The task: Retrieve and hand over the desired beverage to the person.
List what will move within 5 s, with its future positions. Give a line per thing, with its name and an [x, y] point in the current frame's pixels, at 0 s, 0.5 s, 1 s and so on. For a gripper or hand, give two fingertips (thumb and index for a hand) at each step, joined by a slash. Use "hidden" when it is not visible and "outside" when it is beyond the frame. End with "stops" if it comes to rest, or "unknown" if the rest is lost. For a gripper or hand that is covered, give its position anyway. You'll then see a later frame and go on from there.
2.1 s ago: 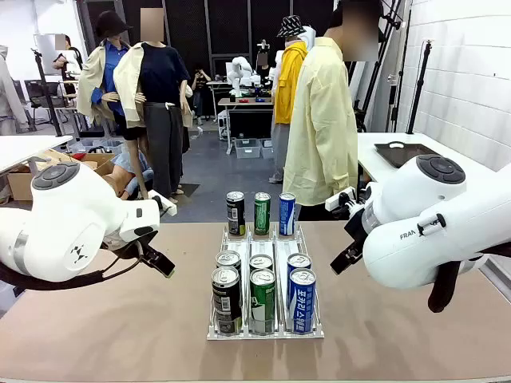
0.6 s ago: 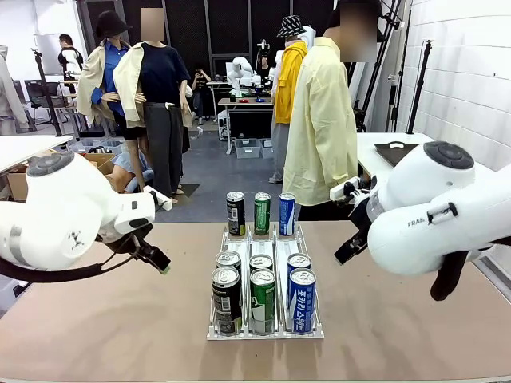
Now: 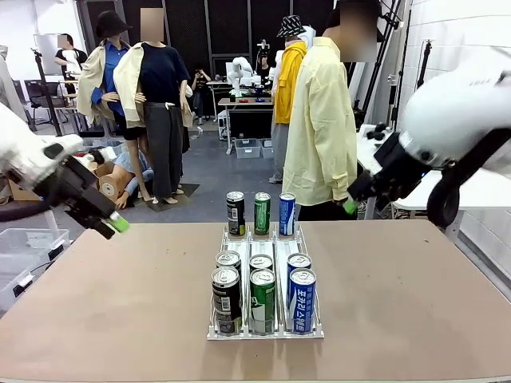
black serving tray: hidden [409, 156] [411, 156] [407, 153] [394, 145] [381, 138] [350, 143] [310, 148] [269, 152] [262, 154] [260, 155]
hand on the left: outside [397, 155]/[400, 163] [417, 158]/[418, 166] [419, 156]/[420, 165] [394, 146]/[396, 157] [369, 135]/[372, 148] [324, 138]/[322, 152] [276, 140]/[270, 154] [228, 143]/[219, 156] [219, 145]/[211, 158] [217, 146]/[209, 159]
hand on the right: outside outside outside outside outside [384, 119]/[392, 127] [368, 127]/[378, 136] [341, 131]/[349, 144] [315, 134]/[321, 152] [307, 134]/[314, 153] [306, 134]/[312, 153]
robot's left gripper: [124, 229]/[112, 236] [108, 192]/[107, 222] [97, 176]/[103, 210] [77, 162]/[87, 197] stops
robot's right gripper: [377, 207]/[348, 208] [393, 178]/[377, 153] [432, 190]/[430, 158] [441, 195]/[449, 161] [437, 191]/[447, 158] stops

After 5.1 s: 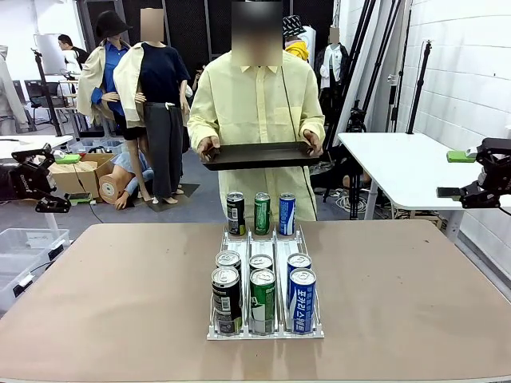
hand on the left: [217, 146]/[209, 160] [219, 146]/[212, 159] [212, 148]/[212, 164] [208, 150]/[209, 167] [213, 152]/[208, 167] [211, 152]/[204, 167] [210, 150]/[202, 165] [211, 149]/[204, 164] [217, 165]/[204, 180] [224, 184]/[204, 200] [231, 197]/[214, 215]
hand on the right: [307, 134]/[312, 153] [311, 144]/[313, 156] [312, 150]/[313, 162] [311, 153]/[312, 164] [309, 154]/[310, 166] [305, 155]/[307, 166] [301, 151]/[303, 162] [304, 151]/[306, 162] [308, 151]/[309, 163] [312, 152]/[312, 163] [315, 152]/[316, 163]

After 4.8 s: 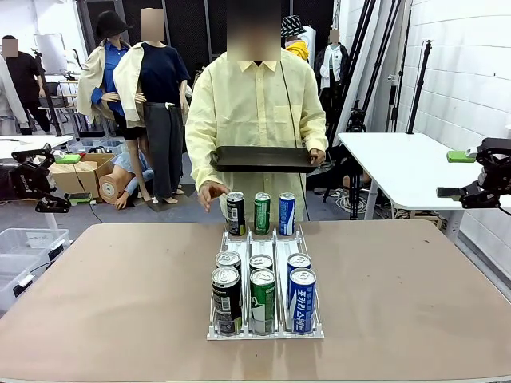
black soda can: [236, 214] [236, 214] [233, 212] [211, 183] [200, 146] [212, 135] [213, 134] [213, 135] [213, 137] [205, 160] [221, 195]
hand on the left: [228, 193]/[208, 211] [235, 202]/[223, 221] [238, 203]/[223, 220] [219, 175]/[202, 193] [210, 142]/[191, 155] [222, 134]/[204, 144] [223, 132]/[205, 142] [223, 133]/[205, 143] [223, 135]/[205, 145] [216, 155]/[197, 167] [227, 188]/[214, 204]

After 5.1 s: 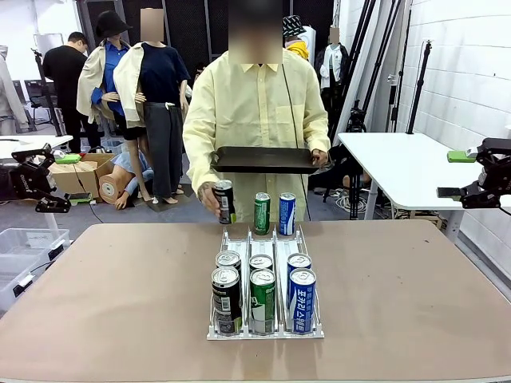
black serving tray: [266, 160] [266, 160] [263, 160] [259, 161] [251, 162] [250, 157] [254, 157] [257, 157] stops
black soda can: [225, 202] [236, 215] stops
hand on the left: [231, 195]/[219, 211] [238, 205]/[228, 223] [220, 179]/[222, 197] [205, 157]/[214, 175] [205, 152]/[202, 165] [205, 146]/[198, 160] [208, 145]/[204, 160] [210, 147]/[207, 160] stops
hand on the right: [315, 152]/[316, 165] [315, 152]/[316, 165] [312, 153]/[314, 165] [309, 154]/[310, 166] [302, 155]/[303, 167] [300, 150]/[302, 163] [305, 148]/[306, 161] [308, 148]/[309, 161] stops
robot's left gripper: [80, 162]/[90, 196] [80, 162]/[90, 196] [80, 162]/[90, 196] [80, 162]/[90, 196] [80, 162]/[90, 196] [80, 162]/[90, 196] [80, 162]/[90, 196] [91, 156]/[95, 189] [125, 162]/[114, 185] [191, 201]/[165, 210] [225, 228]/[193, 227]

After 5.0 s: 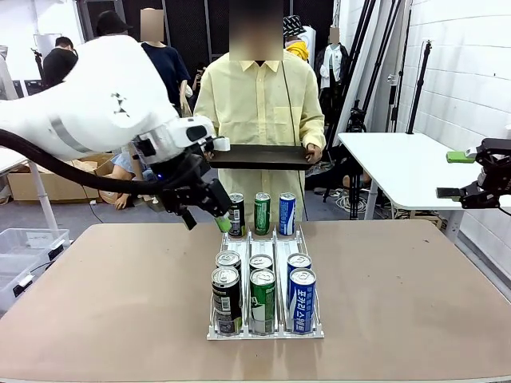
robot's left gripper: [225, 228]/[193, 227] [231, 248]/[198, 240] [237, 260]/[202, 249] [236, 259]/[201, 248] [235, 265]/[200, 253] [242, 274]/[206, 259] [249, 279]/[213, 263] [247, 278]/[210, 263] [246, 289]/[209, 273] [245, 290]/[207, 276] [248, 289]/[210, 278]

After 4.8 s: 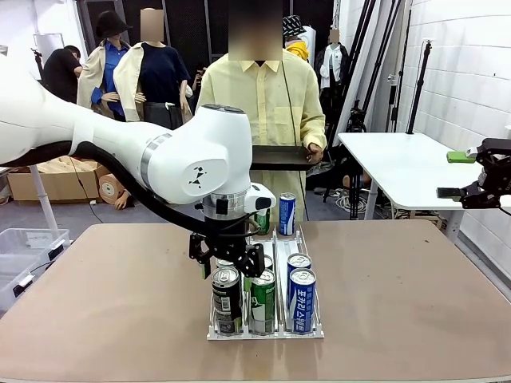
black soda can: [227, 301] [227, 301] [227, 301] [227, 301] [227, 301] [222, 294] [200, 264] [150, 233] [132, 239] [113, 244] [101, 247]
black soda can: [229, 282] [229, 282] [229, 282] [229, 282] [229, 282] [227, 280] [228, 283] [228, 303] stops
robot's left gripper: [247, 290]/[209, 277] [249, 291]/[211, 280] [247, 292]/[211, 282] [241, 293]/[215, 286] [241, 293]/[215, 286] [236, 287]/[210, 281] [216, 256]/[191, 253] [159, 218]/[135, 215] [121, 226]/[98, 221] [108, 234]/[85, 230] [109, 236]/[86, 233]

